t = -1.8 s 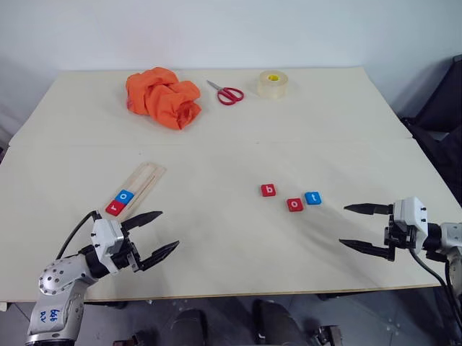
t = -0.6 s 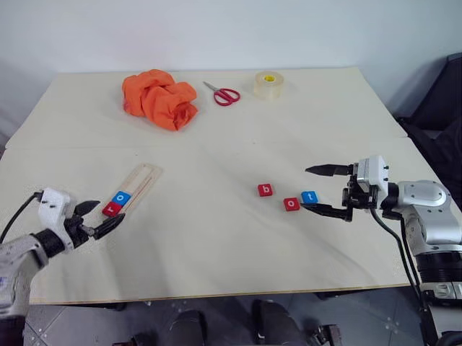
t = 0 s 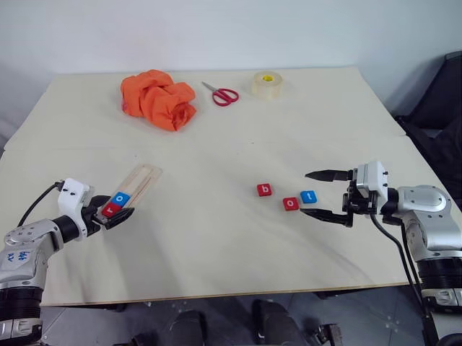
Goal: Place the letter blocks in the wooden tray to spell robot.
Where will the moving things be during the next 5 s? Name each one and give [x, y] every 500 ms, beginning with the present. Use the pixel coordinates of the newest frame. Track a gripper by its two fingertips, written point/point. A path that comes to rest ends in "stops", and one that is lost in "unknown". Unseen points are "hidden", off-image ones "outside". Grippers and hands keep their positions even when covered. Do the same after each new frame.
wooden tray: [131, 193] [136, 196] [191, 207] [227, 225] [239, 233] stops
red letter r block: [111, 210] [114, 213] [165, 215] [199, 225] [209, 231] stops
blue letter o block: [121, 199] [125, 203] [180, 208] [215, 223] [225, 230] stops
red letter b block: [264, 190] [264, 190] [264, 190] [264, 190] [264, 190] [264, 190] [264, 190] [264, 190] [264, 190] [263, 189] [279, 172]
left gripper: [112, 197]/[135, 208] [116, 200]/[137, 213] [175, 200]/[184, 224] [211, 212]/[213, 241] [218, 215]/[219, 247] [201, 215]/[200, 250] [192, 214]/[191, 250] [200, 214]/[198, 253] [199, 219]/[199, 259] stops
right gripper: [305, 175]/[300, 210] [306, 173]/[301, 208] [311, 183]/[309, 219] [323, 192]/[316, 227] [329, 189]/[317, 222] [332, 194]/[312, 220] [332, 205]/[309, 226] [302, 189]/[278, 207] [273, 187]/[252, 196] [265, 182]/[250, 190] [279, 169]/[271, 176]

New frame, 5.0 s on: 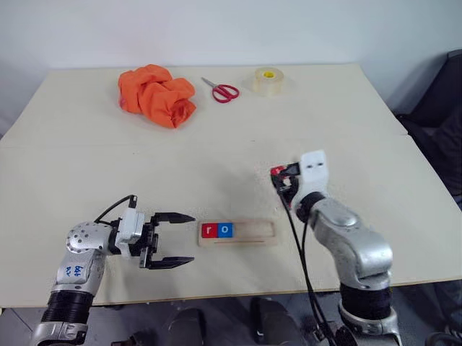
red letter b block: [279, 172] [316, 220] [315, 236] [315, 236] [315, 236] [309, 221] [278, 209] [250, 224] [243, 226] [241, 227] [243, 234]
left gripper: [196, 219]/[195, 258] [199, 216]/[196, 254] [198, 215]/[196, 253] [199, 220]/[199, 259] [201, 225]/[201, 265] [197, 222]/[200, 262] [193, 213]/[196, 251] [192, 214]/[194, 251] [191, 217]/[193, 255] [191, 217]/[193, 255] [192, 211]/[194, 249]
right gripper: [279, 169]/[271, 176] [318, 216]/[308, 222] [319, 222]/[298, 225] [320, 220]/[309, 239] [319, 220]/[317, 249] [310, 210]/[309, 229] [280, 201]/[279, 218] [252, 216]/[251, 232] [246, 219]/[245, 234] [244, 219]/[243, 235] [243, 219]/[241, 240]

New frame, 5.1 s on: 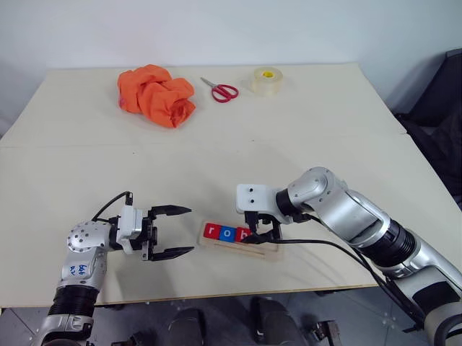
left gripper: [192, 210]/[195, 247] [193, 208]/[196, 245] [192, 213]/[196, 250] [192, 211]/[196, 248] [191, 210]/[194, 247] [191, 212]/[193, 249] [190, 211]/[193, 248] [189, 207]/[192, 243] [188, 204]/[191, 240] [192, 199]/[194, 233] [191, 198]/[193, 232]
right gripper: [243, 218]/[240, 241] [237, 209]/[238, 226] [240, 219]/[239, 225] [241, 226]/[240, 230] [246, 244]/[244, 249] [248, 256]/[246, 260] [250, 255]/[248, 259] [253, 249]/[252, 252] [268, 232]/[268, 236] [309, 212]/[296, 234] [325, 210]/[306, 235]

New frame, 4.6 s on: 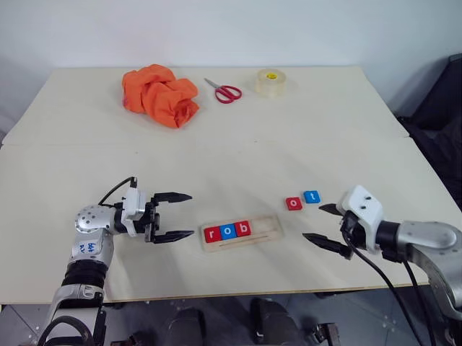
red letter o block: [291, 203] [291, 203] [291, 203] [291, 203] [291, 203] [291, 203] [289, 202] [295, 213] [300, 223] stops
left gripper: [193, 197]/[195, 231] [191, 198]/[193, 232] [189, 199]/[190, 233] [190, 207]/[191, 243] [191, 214]/[193, 251] [192, 218]/[195, 257] [191, 218]/[195, 257] [191, 217]/[194, 255] [192, 216]/[194, 254] [193, 221]/[196, 259] [193, 224]/[199, 263]
right gripper: [318, 208]/[302, 234] [327, 211]/[307, 235] [335, 215]/[312, 236] [320, 206]/[296, 223] [305, 201]/[284, 216] [292, 197]/[274, 209] [290, 197]/[281, 205] [301, 207]/[286, 215] [311, 214]/[291, 226] [303, 214]/[296, 234] [295, 216]/[298, 236]

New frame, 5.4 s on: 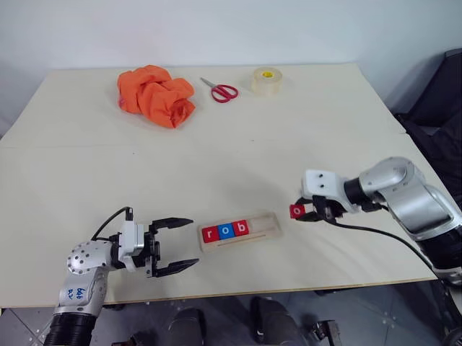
red letter o block: [297, 211] [256, 221] [257, 223] [256, 224] [255, 225] [254, 225] [253, 225] stops
left gripper: [193, 221]/[199, 259] [192, 219]/[198, 257] [189, 221]/[196, 259] [190, 218]/[196, 255] [190, 216]/[196, 253] [190, 217]/[195, 254] [189, 216]/[195, 253] [188, 216]/[194, 253] [189, 214]/[195, 251] [188, 211]/[193, 248] [187, 209]/[190, 244]
right gripper: [296, 203]/[296, 219] [254, 213]/[256, 230] [255, 215]/[257, 231] [257, 207]/[261, 229] [262, 211]/[263, 223] [264, 212]/[262, 216] [264, 200]/[263, 203] [265, 202]/[263, 205] [266, 210]/[265, 213] [276, 201]/[275, 204] [321, 193]/[306, 207]

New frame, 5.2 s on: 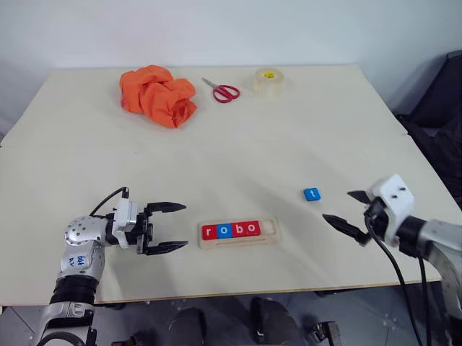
blue letter t block: [312, 195] [312, 195] [311, 194] [310, 194] [311, 195] [311, 207] [309, 223] [309, 223] [300, 223] [286, 222] [271, 221]
left gripper: [186, 207]/[188, 242] [182, 213]/[184, 250] [178, 219]/[180, 257] [177, 221]/[179, 259] [176, 219]/[179, 258] [178, 217]/[180, 256] [181, 217]/[183, 256] [184, 220]/[187, 258] [186, 222]/[190, 261] stops
right gripper: [346, 192]/[322, 215] [341, 197]/[315, 210] [328, 189]/[302, 198] [319, 191]/[297, 196] [315, 192]/[300, 197] [317, 203]/[302, 207] [320, 212]/[297, 223] [316, 207]/[303, 233] [301, 209]/[298, 236] [286, 211]/[284, 233] [271, 213]/[269, 229]

